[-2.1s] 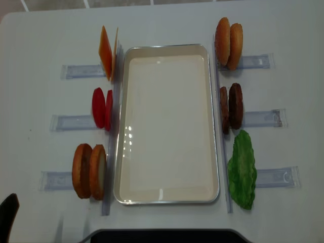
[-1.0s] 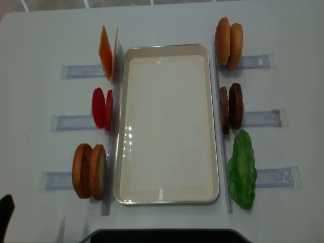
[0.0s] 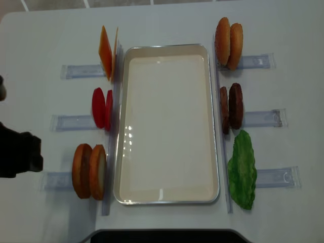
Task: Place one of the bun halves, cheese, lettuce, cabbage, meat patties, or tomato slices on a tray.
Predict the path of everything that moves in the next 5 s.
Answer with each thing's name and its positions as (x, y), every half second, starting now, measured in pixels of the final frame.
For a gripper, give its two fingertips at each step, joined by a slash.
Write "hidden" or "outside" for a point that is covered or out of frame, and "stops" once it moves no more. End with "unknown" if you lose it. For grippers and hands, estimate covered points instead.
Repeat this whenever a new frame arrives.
bun half with pale cut face: (98, 172) (98, 172) (98, 172) (98, 172) (98, 172) (98, 172) (97, 173) (97, 174) (107, 161) (118, 146) (131, 138)
black robot gripper: (40, 166)/(18, 169) (55, 163)/(33, 166) (92, 166)/(73, 168) (96, 161)/(78, 163) (102, 163)/(83, 165) (108, 166)/(88, 166) (104, 167)/(90, 167) (103, 167)/(90, 167) (111, 155)/(99, 154) (120, 141)/(108, 141) (132, 134)/(121, 134)

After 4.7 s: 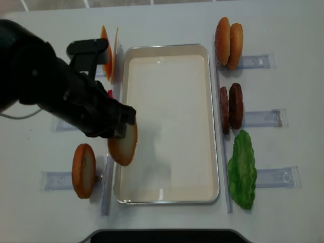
bun half with pale cut face: (123, 140) (138, 136) (153, 132) (163, 134) (167, 139) (165, 141) (164, 142) (162, 144) (161, 145) stops
black robot gripper: (124, 136)/(112, 135) (138, 132)/(129, 133) (151, 128)/(145, 132) (161, 130)/(155, 135) (166, 136)/(159, 141) (166, 138)/(156, 144) (165, 140)/(153, 147) (162, 139)/(147, 145) (152, 130)/(135, 134) (126, 119)/(106, 118) (90, 106)/(68, 104)

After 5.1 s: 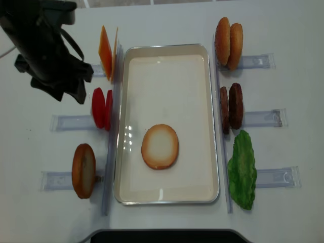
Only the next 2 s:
black robot gripper: (83, 103)/(60, 101) (43, 93)/(19, 93) (26, 145)/(10, 145) (10, 196)/(2, 198) (9, 197)/(0, 199)

